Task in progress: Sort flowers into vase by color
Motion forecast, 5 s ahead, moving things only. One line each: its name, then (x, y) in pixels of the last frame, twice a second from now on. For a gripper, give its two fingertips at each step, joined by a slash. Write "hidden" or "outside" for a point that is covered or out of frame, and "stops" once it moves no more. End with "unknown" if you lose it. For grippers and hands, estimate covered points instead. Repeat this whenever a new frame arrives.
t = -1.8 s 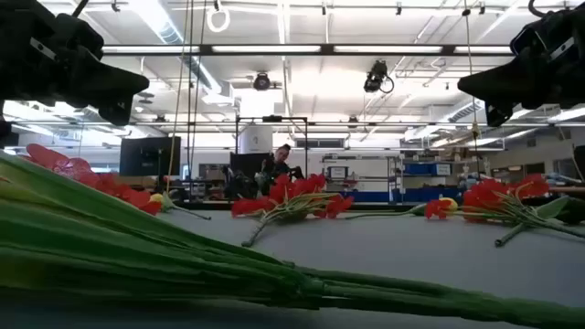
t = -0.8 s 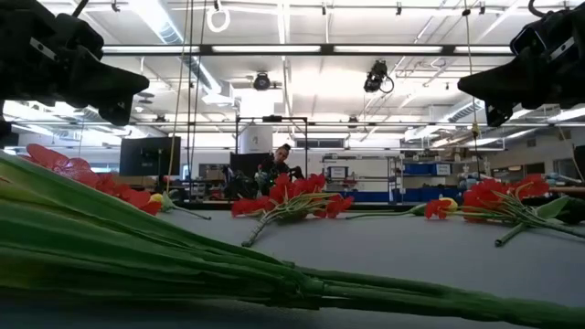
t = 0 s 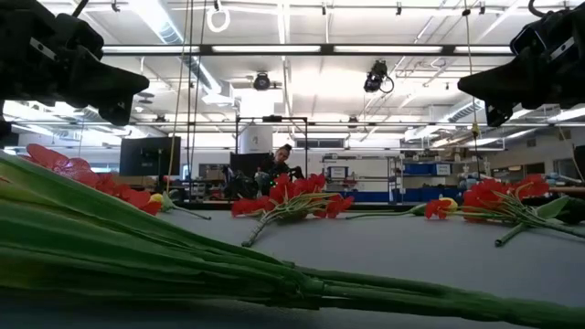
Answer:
red flower sprig: (501, 207) (501, 207) (501, 207) (501, 207) (501, 207) (501, 207) (497, 205) (489, 194) (449, 98) hidden hidden
robot's left gripper: (146, 84)/(144, 82) (146, 84)/(144, 82) (146, 85)/(144, 82) (146, 84)/(144, 82) (151, 86)/(149, 84) (151, 85)/(149, 83) (151, 84)/(149, 81) (151, 84)/(150, 81) (157, 97)/(156, 95) (167, 84)/(167, 83) (168, 92)/(168, 91)
robot's right gripper: (460, 84)/(458, 86) (460, 84)/(458, 86) (460, 84)/(458, 86) (453, 51)/(452, 55) (416, 67)/(416, 68) (528, 168)/(542, 169) (499, 212)/(549, 214) (508, 204)/(512, 204) (460, 119)/(461, 119) outside outside

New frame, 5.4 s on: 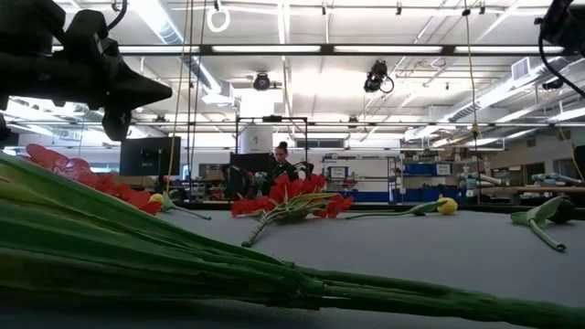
dark purple tulip: (544, 218) (544, 218) (544, 218) (544, 218) (544, 218) (544, 218) (544, 219) (533, 219) (440, 154) (344, 62) (329, 34)
robot's left gripper: (172, 92)/(172, 91) (173, 92)/(173, 91) (173, 83)/(173, 82) (173, 65)/(173, 64) (173, 63)/(172, 62) (174, 81)/(173, 80) (173, 96)/(172, 90) (168, 111)/(164, 99) (174, 93)/(168, 75) (243, 68)/(239, 43) (320, 22)/outside
robot's right gripper: outside outside outside outside outside (552, 145)/outside (510, 200)/(553, 198) (524, 236)/(546, 233) (417, 161)/(418, 161) (325, 35)/(325, 36) outside

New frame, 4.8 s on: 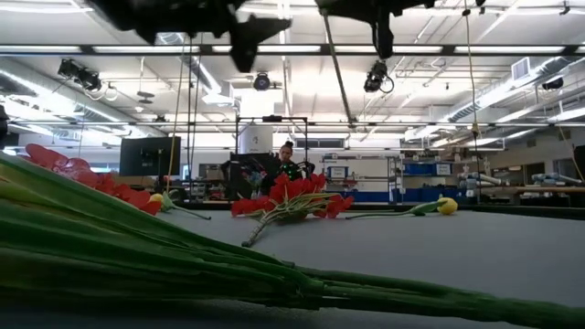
dark purple tulip: (333, 41) (323, 23) (319, 11) (342, 21) hidden hidden hidden hidden hidden hidden hidden
robot's left gripper: (294, 21)/outside (328, 7)/outside outside (324, 16)/(323, 4) (319, 46)/(317, 24) (325, 26)/(322, 5) outside outside (332, 1)/outside (318, 48)/(324, 24) (255, 137)/(269, 124)
robot's right gripper: (318, 7)/(318, 8) outside outside outside outside outside outside outside outside outside (538, 96)/(542, 122)

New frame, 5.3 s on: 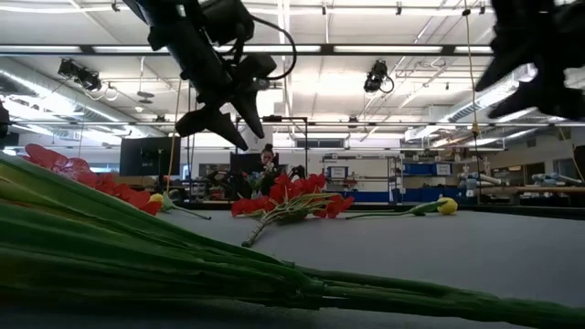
red flower sprig: (291, 203) (291, 203) (291, 203) (303, 203) (319, 137) (324, 48) (318, 14) hidden hidden hidden hidden
robot's left gripper: (247, 147)/(263, 136) (262, 172)/(281, 158) (261, 218)/(285, 205) (267, 231)/(276, 227) (311, 152)/(311, 152) (316, 31)/(316, 31) (317, 20)/(317, 18) (311, 53)/(312, 28) (316, 45)/(321, 17) (318, 34)/(325, 5) (318, 38)/(325, 10)
robot's right gripper: (473, 92)/(487, 118) (383, 113)/(399, 137) (375, 122)/(389, 136) (380, 117)/(392, 132) (357, 69)/(368, 90) (329, 6)/(334, 29) (319, 3)/(320, 7) (388, 23)/(388, 24) outside outside outside

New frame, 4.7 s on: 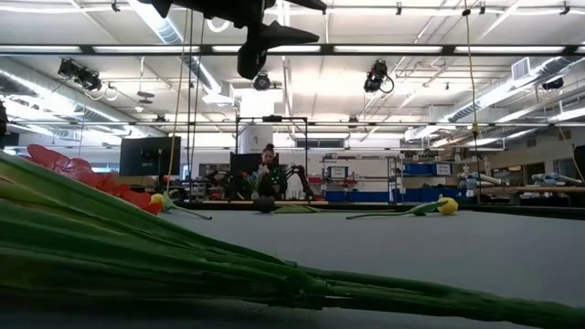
robot's left gripper: (318, 36)/(325, 6) (319, 37)/(326, 9) (317, 43)/(324, 19) (317, 45)/(323, 22) (315, 52)/(319, 32) (309, 59)/(312, 40) (296, 70)/(297, 54) (286, 75)/(286, 60) (284, 77)/(284, 63) (284, 76)/(283, 62) (276, 93)/(277, 80)
robot's right gripper: outside outside outside outside outside outside outside outside/(497, 17) (407, 4)/(419, 28) (383, 20)/(397, 43) (371, 21)/(386, 44)

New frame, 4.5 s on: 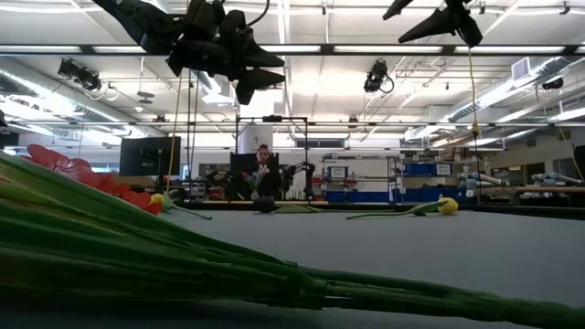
dark purple tulip: (306, 208) (306, 208) (306, 208) (306, 208) (306, 208) (304, 208) (317, 180) (340, 135) (364, 95) (424, 52) (443, 29)
robot's left gripper: (284, 76)/(283, 62) (276, 93)/(277, 80) (280, 152)/(284, 142) (286, 185)/(289, 183) (276, 208)/(278, 208) (274, 209)/(274, 210) (267, 193)/(267, 193) (280, 133)/(279, 133) (302, 93)/(300, 94) (339, 51)/(337, 53) (358, 25)/(356, 28)
robot's right gripper: (383, 20)/(397, 43) (371, 21)/(386, 44) (367, 9)/(381, 35) outside/(379, 28) outside/(380, 26) outside/(380, 25) (369, 2)/(380, 28) (380, 21)/(392, 44) (385, 9)/(394, 36) (380, 20)/(387, 49) (375, 22)/(378, 44)

